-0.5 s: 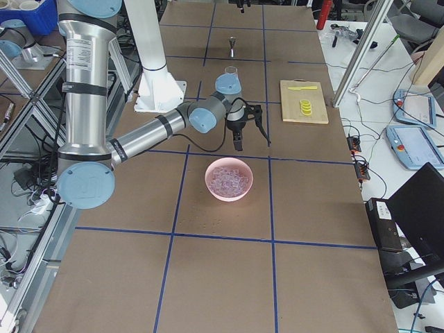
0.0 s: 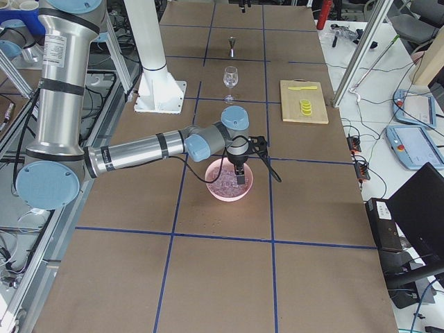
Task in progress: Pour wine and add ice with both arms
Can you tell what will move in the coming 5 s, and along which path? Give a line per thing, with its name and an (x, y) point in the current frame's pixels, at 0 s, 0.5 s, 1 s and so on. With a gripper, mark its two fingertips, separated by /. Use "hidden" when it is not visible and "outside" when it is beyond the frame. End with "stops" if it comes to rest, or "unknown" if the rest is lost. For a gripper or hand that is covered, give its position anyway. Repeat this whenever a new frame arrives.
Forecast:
robot's left gripper: (248, 9)/(243, 14) (253, 4)/(248, 9) outside/(253, 0) outside/(248, 1) stops
robot's right gripper: (238, 170)/(241, 189) (239, 181)/(242, 201) (239, 186)/(243, 207) (239, 189)/(243, 210) (240, 189)/(244, 210) (241, 189)/(245, 210) (241, 190)/(245, 211) (241, 190)/(245, 211) (240, 186)/(244, 207) (239, 186)/(244, 207) (238, 189)/(243, 210)

